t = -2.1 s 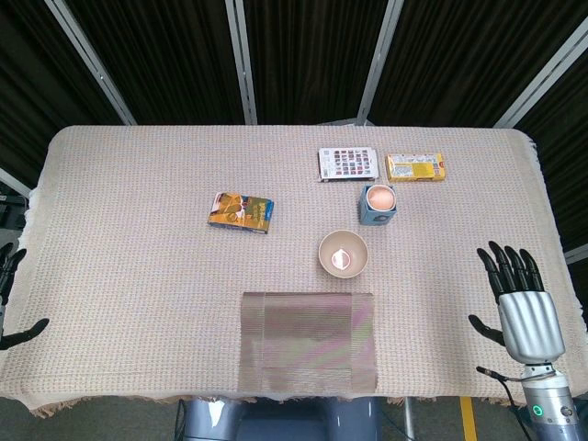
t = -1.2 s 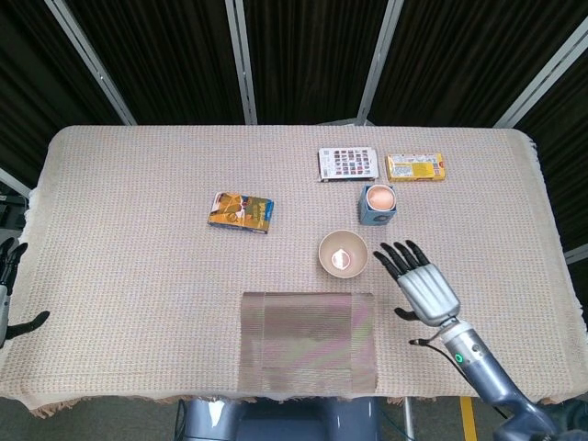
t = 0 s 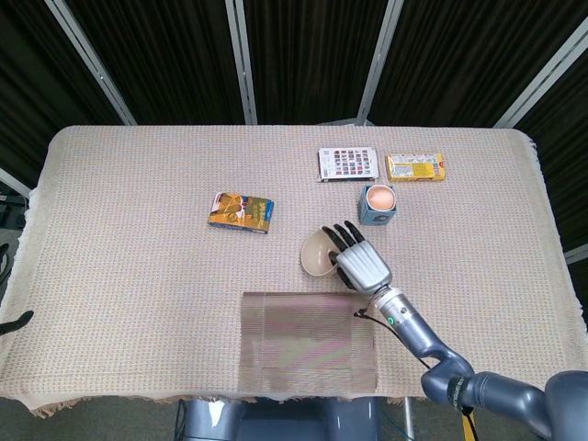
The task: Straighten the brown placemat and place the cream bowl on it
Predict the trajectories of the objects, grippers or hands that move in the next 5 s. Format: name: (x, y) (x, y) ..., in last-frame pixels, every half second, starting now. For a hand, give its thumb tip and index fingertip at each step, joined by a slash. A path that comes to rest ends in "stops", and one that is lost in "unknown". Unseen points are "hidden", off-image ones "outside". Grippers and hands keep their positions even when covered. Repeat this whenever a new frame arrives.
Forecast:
cream bowl: (324, 252) (403, 229) (446, 244) (458, 257) (466, 269) stops
left robot hand: (32, 312)/(8, 244) (43, 313)/(21, 244) (49, 314)/(30, 245) (78, 325)/(70, 260) (123, 342)/(136, 285) (199, 380)/(218, 356) (227, 393)/(248, 382) (234, 391)/(253, 382) (239, 391)/(257, 381) (243, 391)/(262, 382) (246, 389)/(265, 380)
right robot hand: (338, 270)/(331, 256) (422, 248)/(418, 235) (461, 265)/(458, 246) (471, 284)/(473, 245) (479, 301)/(490, 236) (486, 308)/(501, 240) (490, 307)/(507, 239) stops

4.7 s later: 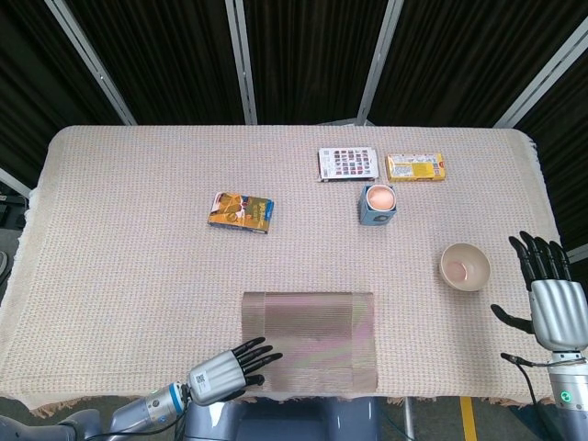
brown placemat: (309, 343) (309, 342) (310, 342) (310, 341) (311, 340) (311, 338) (309, 337) (293, 297) (263, 264) (253, 262) (254, 263)
left robot hand: (244, 390)/(263, 382) (247, 389)/(266, 379) (249, 386)/(270, 375) (256, 381)/(277, 370) (258, 377)/(277, 365) (254, 373)/(270, 360) (259, 325)/(269, 314) (229, 257)/(235, 246) (184, 221)/(180, 181) (138, 231)/(127, 167) (96, 272)/(82, 205)
right robot hand: (492, 306)/(510, 237) (492, 306)/(511, 237) (492, 305)/(511, 237) (493, 305)/(512, 236) (493, 305)/(513, 236) (493, 304)/(513, 236) (494, 304)/(513, 235) (493, 304)/(511, 236) (485, 308)/(498, 240) (447, 314)/(439, 249) (389, 311)/(361, 258)

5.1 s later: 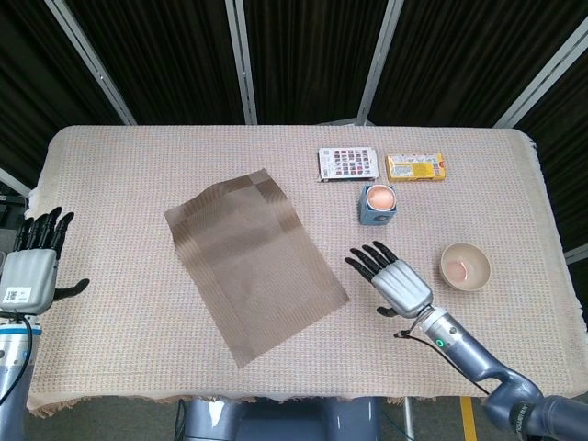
brown placemat: (254, 263) (254, 263) (254, 263) (254, 263) (250, 261) (247, 261) (241, 258) (237, 257) (239, 259) (253, 269) (322, 300)
left robot hand: (88, 281)/(73, 214) (78, 289)/(58, 221) (80, 288)/(61, 221) (82, 288)/(62, 220) (82, 288)/(62, 220) (82, 289)/(62, 220) (81, 289)/(62, 220) (82, 289)/(62, 220) (83, 289)/(63, 220) (83, 289)/(63, 220) (88, 290)/(71, 222)
right robot hand: (378, 310)/(345, 259) (357, 311)/(324, 264) (348, 308)/(314, 263) (339, 308)/(304, 265) (334, 303)/(299, 260) (329, 297)/(295, 255) (323, 285)/(293, 249) (318, 278)/(292, 249) (316, 277)/(298, 261) (323, 282)/(318, 276) (390, 308)/(383, 301)

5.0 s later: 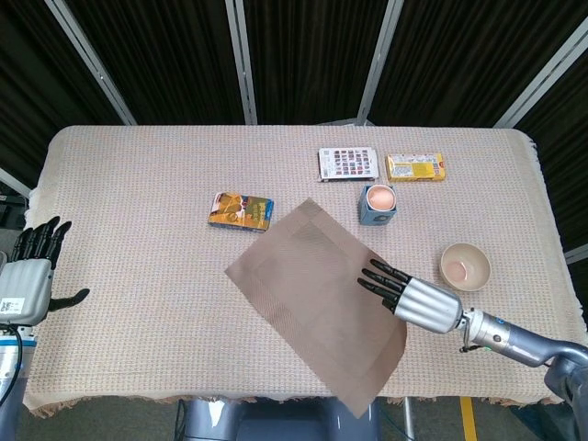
brown placemat: (322, 300) (339, 285) stops
left robot hand: (88, 290)/(71, 222) (86, 291)/(69, 223) (92, 295)/(78, 229) (124, 300)/(124, 240) (198, 294)/(214, 263) (228, 297)/(249, 275) (238, 301)/(259, 280) (243, 300)/(264, 282) (248, 300)/(268, 284) (251, 301)/(268, 289) (251, 301)/(262, 293)
right robot hand: (390, 308)/(383, 301) (384, 263)/(367, 248) (415, 234)/(384, 203) (464, 247)/(451, 193) (485, 285)/(503, 220) (490, 294)/(517, 227) stops

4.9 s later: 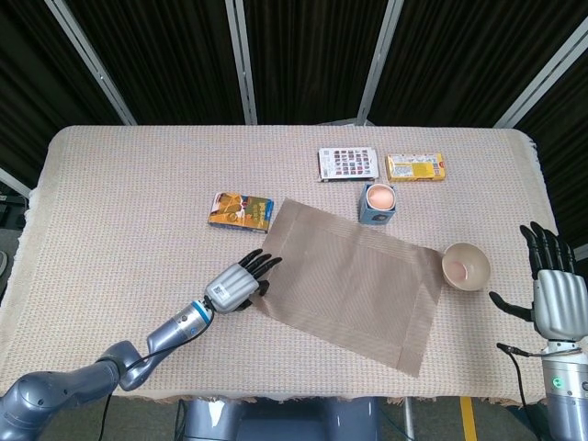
brown placemat: (343, 285) (341, 287) (329, 297) (314, 312) (308, 322) (305, 325) stops
orange and blue food box: (241, 212) (241, 212) (236, 216) (226, 224) (221, 228) stops
left robot hand: (252, 301)/(263, 293) (250, 300)/(258, 294) (237, 314)/(243, 309) (222, 341)/(226, 337) (220, 362)/(224, 359) (217, 383)/(235, 360) (209, 373)/(238, 323) (169, 309)/(181, 247) (119, 273)/(110, 207) (84, 270)/(63, 202) (84, 269)/(62, 201)
right robot hand: (491, 293)/(521, 226) (489, 293)/(520, 226) (488, 294)/(519, 227) (486, 295)/(517, 227) (485, 295)/(515, 228) (485, 296)/(514, 228) (484, 296)/(513, 229) (481, 299)/(506, 232) (475, 306)/(487, 248) (469, 309)/(468, 269) (462, 291)/(464, 278)

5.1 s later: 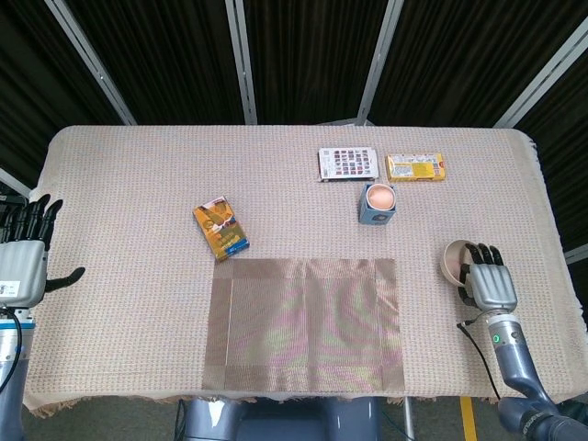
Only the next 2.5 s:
cream bowl: (464, 264) (443, 246) (329, 282) (296, 305) (296, 314) (299, 311)
right robot hand: (460, 289)/(462, 277) (435, 274)/(437, 263) (344, 302)/(333, 289) (310, 323)/(297, 309) (313, 326)/(292, 306) (344, 314)/(311, 285)

